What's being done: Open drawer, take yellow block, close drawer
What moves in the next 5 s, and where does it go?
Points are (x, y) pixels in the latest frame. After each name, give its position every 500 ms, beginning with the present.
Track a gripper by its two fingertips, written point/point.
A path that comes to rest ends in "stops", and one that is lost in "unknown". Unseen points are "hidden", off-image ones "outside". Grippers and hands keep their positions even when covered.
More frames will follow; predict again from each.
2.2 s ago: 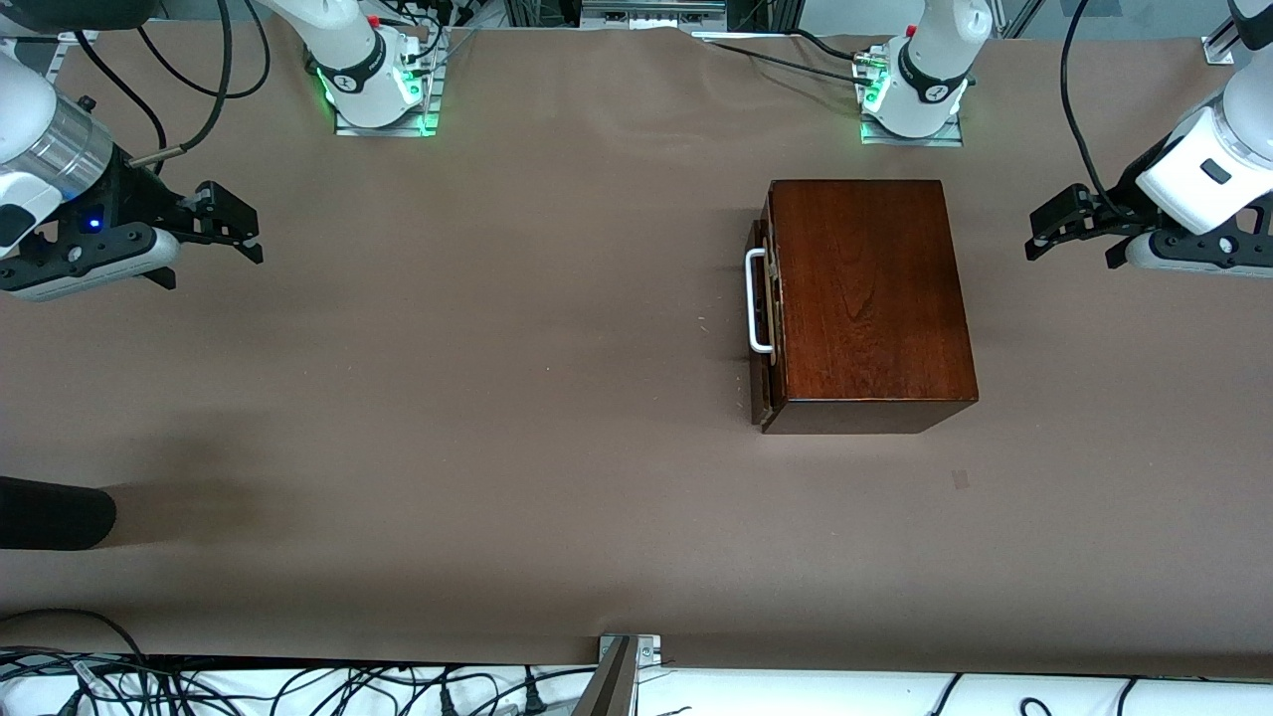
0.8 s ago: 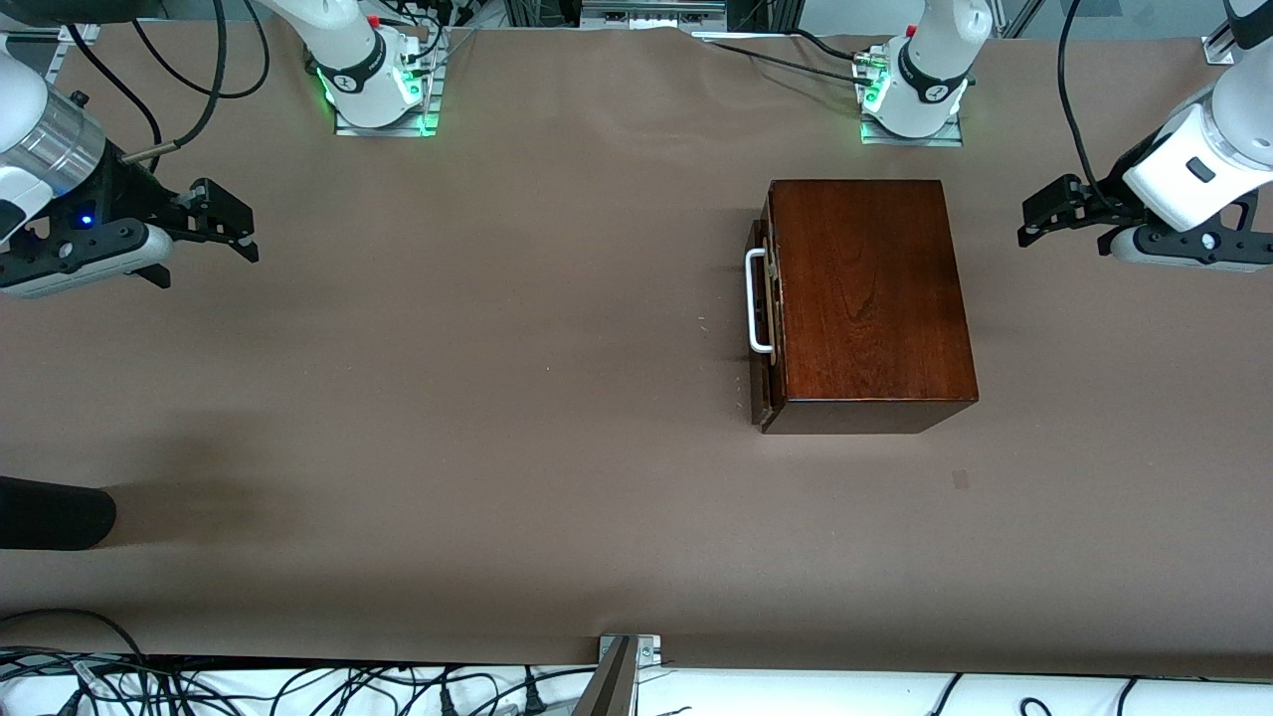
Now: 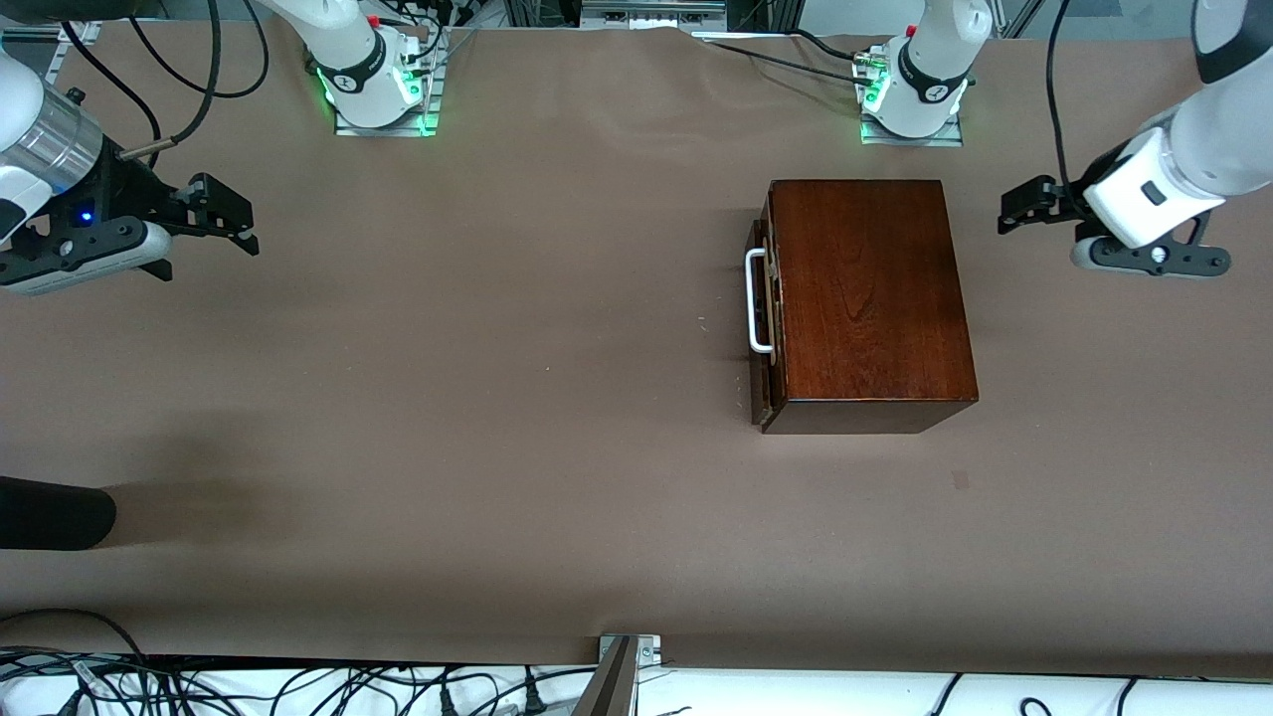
robot's left gripper: (1007, 216)/(1081, 224) (867, 228)/(939, 235) (767, 262)/(834, 264) (717, 268)/(778, 264) (722, 281)/(780, 278) (719, 285)/(776, 282) (712, 286)/(768, 284) (704, 286)/(758, 283) (693, 288)/(746, 285) (663, 289)/(717, 286) (637, 293)/(691, 289)
robot's right gripper: (173, 272)/(252, 249) (172, 267)/(250, 243) (161, 267)/(239, 244) (162, 267)/(239, 244) (163, 265)/(240, 242) (152, 254)/(230, 231) (152, 253)/(230, 230) (152, 251)/(229, 228) (145, 242)/(223, 218) stops

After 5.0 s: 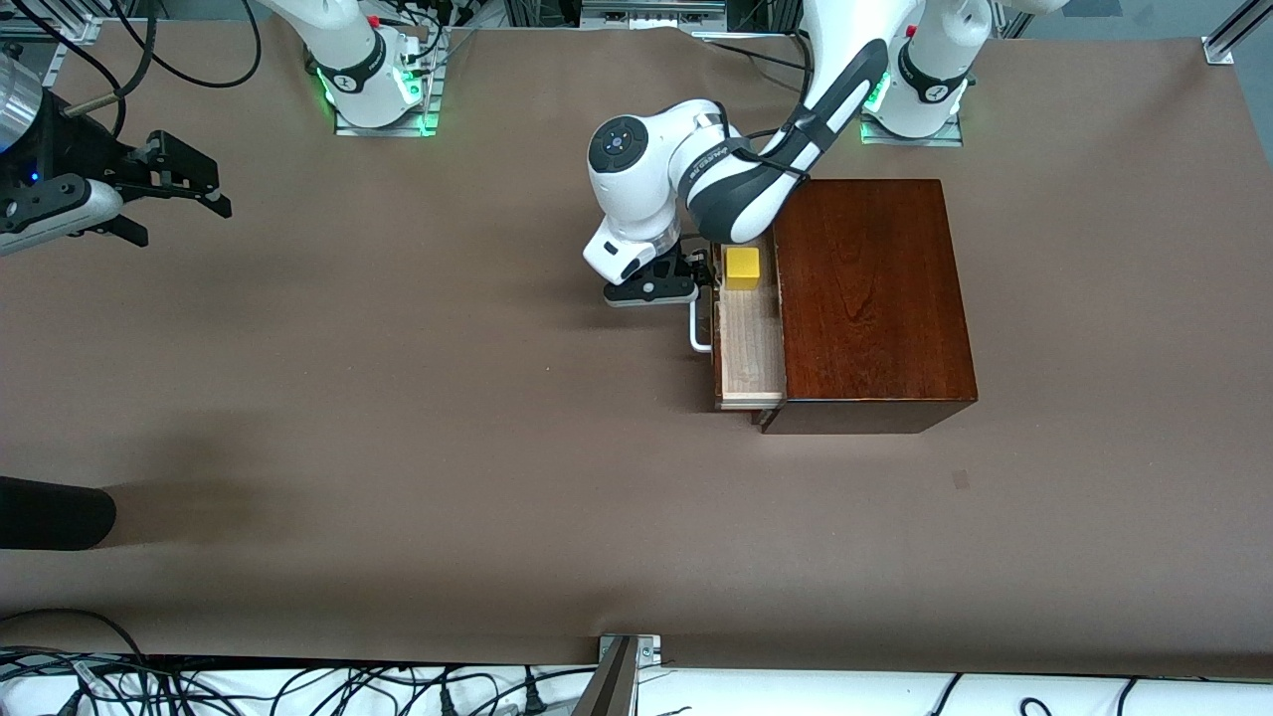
robot's left gripper: (638, 292)/(692, 289) (624, 294)/(679, 291) (678, 275)/(742, 270) (831, 288)/(905, 275) (968, 280)/(1050, 285) (1050, 268)/(1131, 275) (1043, 259)/(1122, 265) stops
robot's right gripper: (150, 238)/(226, 212) (151, 237)/(227, 210) (155, 235)/(230, 206) (159, 230)/(233, 199) (152, 229)/(227, 198) (160, 232)/(234, 200) (254, 228)/(322, 182) (510, 214)/(552, 155) (668, 231)/(678, 171) (730, 254)/(730, 200) (733, 277)/(731, 226)

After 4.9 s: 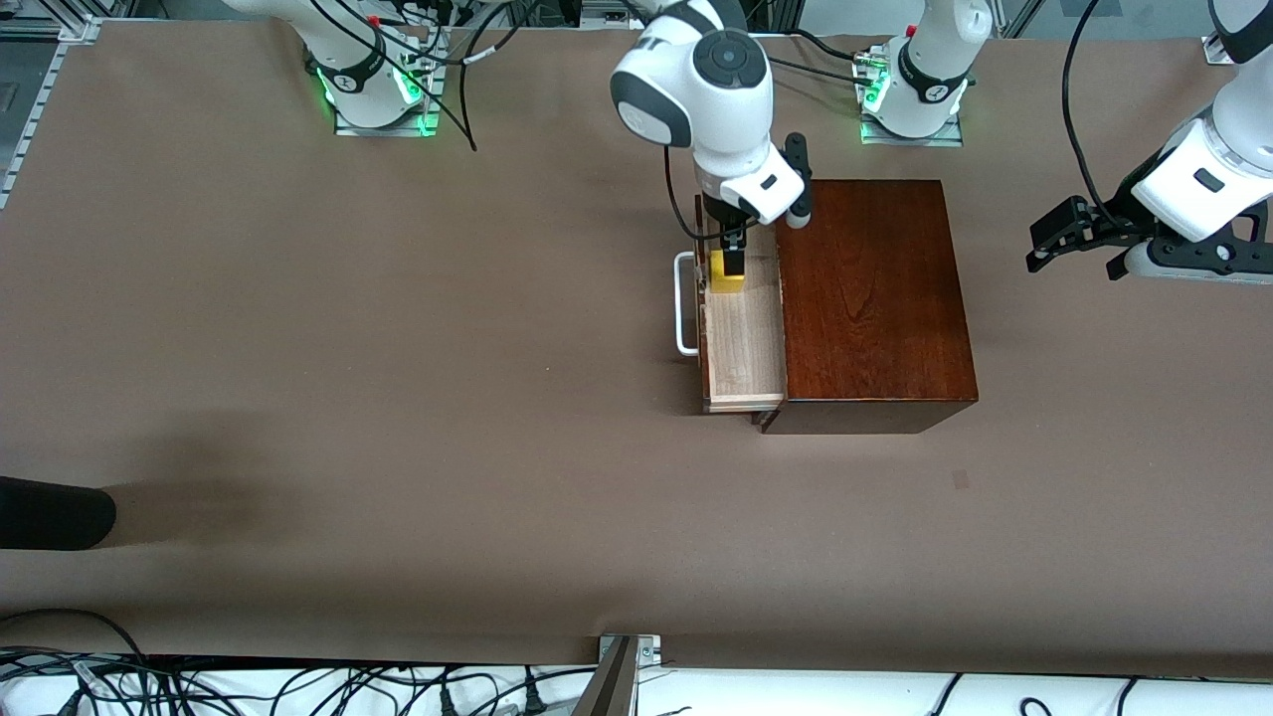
yellow block: (728, 268) (728, 273) (729, 274) (715, 278) (593, 320) (435, 373) (396, 366) (357, 360) (362, 366) stops
robot's left gripper: (1038, 258)/(1116, 263) (1038, 257)/(1115, 263) (1035, 258)/(1113, 263) (1035, 257)/(1112, 263) (1029, 252)/(1107, 259) (960, 208)/(1025, 246) (816, 172)/(854, 233) (705, 237)/(718, 301) (647, 255)/(643, 310) (687, 260)/(683, 315) (738, 259)/(739, 315)
robot's right gripper: (734, 271)/(732, 220) (728, 288)/(726, 238) (728, 290)/(727, 261) (729, 286)/(730, 256) (589, 361)/(609, 326) (378, 376)/(414, 348) (304, 362)/(340, 350) (330, 359)/(361, 355) (350, 371)/(380, 369) (342, 380)/(384, 378) (268, 380)/(333, 375)

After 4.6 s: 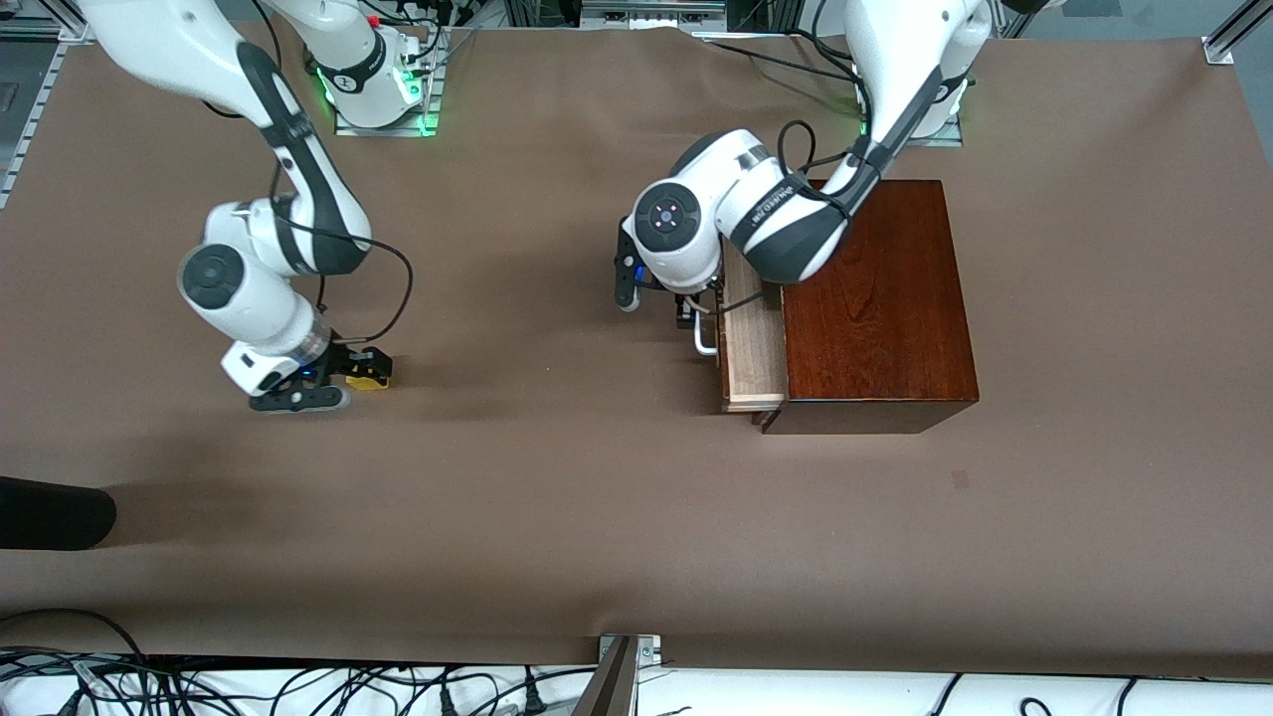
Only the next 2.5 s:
robot's left gripper: (698, 260)/(695, 315) (749, 263)/(751, 319) (753, 265)/(758, 324) (850, 279)/(875, 346) (955, 306)/(1016, 358) (1002, 311)/(1082, 315)
robot's right gripper: (330, 383)/(380, 380) (256, 366)/(323, 360) (214, 307)/(292, 300) (200, 282)/(278, 273) (185, 275)/(264, 264) (193, 254)/(270, 242)

